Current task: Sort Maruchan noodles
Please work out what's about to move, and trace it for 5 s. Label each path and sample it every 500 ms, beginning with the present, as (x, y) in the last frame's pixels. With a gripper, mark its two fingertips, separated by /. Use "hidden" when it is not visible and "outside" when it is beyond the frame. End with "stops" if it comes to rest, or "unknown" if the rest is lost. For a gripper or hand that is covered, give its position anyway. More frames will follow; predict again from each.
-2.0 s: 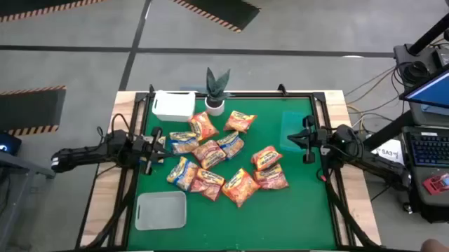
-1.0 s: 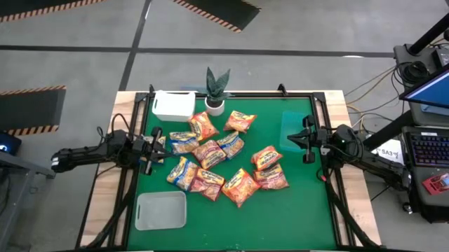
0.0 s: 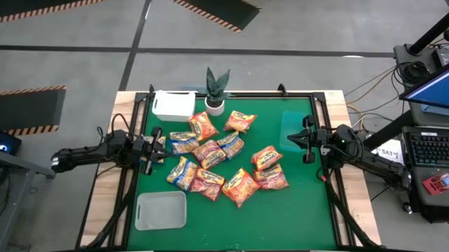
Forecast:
robot's left gripper: (173, 155)/(173, 155) (173, 155)/(173, 155) (172, 154)/(172, 154) (154, 146)/(154, 146) (150, 148)/(150, 148) (166, 139)/(166, 139) (191, 138)/(191, 138) (210, 145)/(210, 145) (222, 151)/(222, 151) (226, 157)/(226, 157) (225, 155)/(225, 155)
robot's right gripper: (285, 138)/(285, 138) (285, 138)/(285, 138) (285, 138)/(285, 138) (285, 136)/(285, 136) (286, 135)/(286, 135) (288, 122)/(288, 122) (277, 117)/(277, 117) (268, 119)/(268, 119) (261, 126)/(261, 126) (254, 135)/(254, 135) (250, 139)/(253, 136)

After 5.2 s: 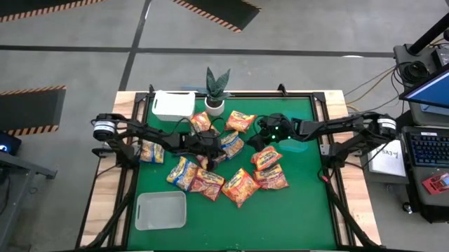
blue noodle packet: (231, 145) (231, 145) (230, 146) (232, 144) (241, 141) (267, 129) (296, 115) (296, 116) (296, 116) (299, 117) hidden
robot's left gripper: (225, 154)/(225, 154) (223, 155)/(223, 155) (223, 155)/(223, 155) (224, 155)/(224, 155) (217, 146)/(217, 146) (216, 139)/(216, 139) stops
robot's right gripper: (244, 142)/(249, 138) (234, 142)/(239, 138) (231, 142)/(235, 139) (233, 138)/(233, 138) (239, 140)/(239, 140) (270, 123)/(270, 123) (294, 113)/(294, 113) (294, 112)/(294, 112) (299, 111)/(299, 111) (302, 107)/(302, 107) (298, 115)/(298, 115)

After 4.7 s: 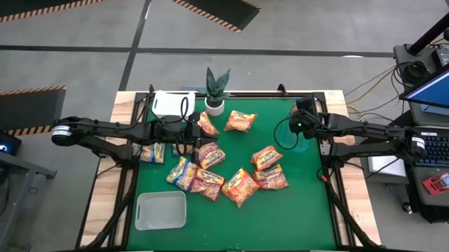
robot's left gripper: (217, 139)/(217, 139) (217, 139)/(217, 139) (217, 139)/(217, 139) (216, 141)/(216, 141) (215, 141)/(215, 141) (208, 145)/(209, 148) (204, 136)/(207, 144) (205, 137)/(208, 144) (206, 144)/(210, 152) (208, 149)/(211, 157) (210, 152)/(211, 156)
robot's right gripper: (300, 111)/(300, 111) (298, 117)/(298, 117) (298, 116)/(298, 113) (297, 112)/(298, 105) (279, 111)/(282, 105) (264, 141)/(265, 137) (261, 147)/(261, 144) (264, 144)/(263, 141) stops

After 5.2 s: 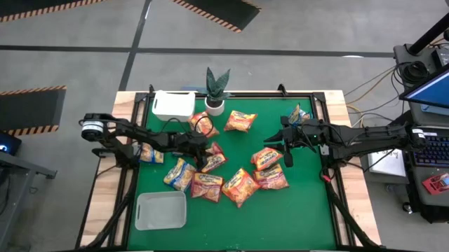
dark red noodle packet: (211, 157) (205, 145) (177, 108) (163, 93) (164, 93) (165, 99) (164, 103) stops
robot's left gripper: (211, 154)/(211, 155) (209, 143)/(209, 144) (168, 100)/(169, 101) (155, 88)/(156, 89) (163, 91)/(163, 91) (164, 95)/(165, 95) (165, 97)/(165, 98) (160, 97)/(164, 101) (167, 99)/(171, 103) (201, 131)/(202, 138) (210, 147)/(211, 152)
robot's right gripper: (264, 145)/(264, 142) (264, 145)/(264, 142) (264, 145)/(264, 142) (264, 145)/(264, 142) (264, 145)/(264, 142) (264, 145)/(264, 142) (264, 145)/(264, 142) (264, 145)/(264, 142) (264, 145)/(264, 142) (262, 145)/(262, 143) (253, 142)/(254, 140)

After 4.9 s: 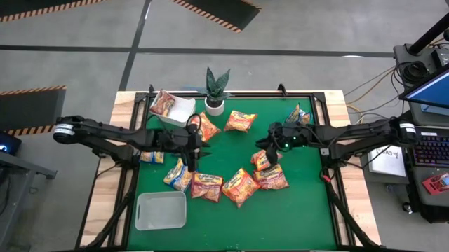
orange noodle packet: (240, 122) (240, 122) (240, 122) (238, 121) (233, 121) (231, 128) (233, 133) (234, 137) (235, 142) (231, 148) (207, 177)
robot's left gripper: (210, 147)/(211, 153) (211, 146)/(211, 152) (211, 143)/(212, 149) (212, 143)/(212, 149) (212, 143)/(213, 148) (225, 143)/(226, 149) (233, 144)/(235, 154) (235, 143)/(237, 150) (235, 143)/(235, 143) (231, 142)/(231, 142) (209, 168)/(209, 168)
robot's right gripper: (255, 144)/(255, 142) (251, 129)/(252, 127) (255, 129)/(255, 120) (250, 127)/(248, 119) (245, 123)/(245, 121) (241, 140)/(241, 140) (240, 147)/(240, 147) (240, 147)/(240, 147) (243, 137)/(243, 137) (261, 133)/(261, 133) (264, 137)/(264, 137)

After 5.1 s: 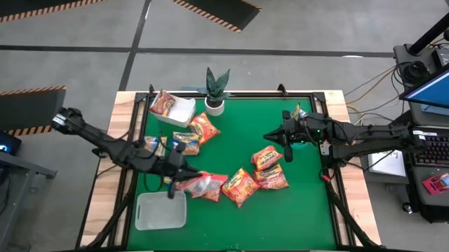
orange noodle packet: (201, 184) (180, 195) (167, 201) (161, 203) (161, 204) hidden hidden hidden (154, 201) stops
robot's left gripper: (202, 174)/(202, 174) (170, 187)/(170, 187) (168, 208)/(168, 208) (162, 210)/(162, 210) (166, 216)/(166, 216) (165, 203)/(165, 203) (183, 192)/(183, 192) (202, 185)/(202, 185) (208, 183)/(208, 183) (212, 185)/(212, 185) (213, 179)/(213, 183)

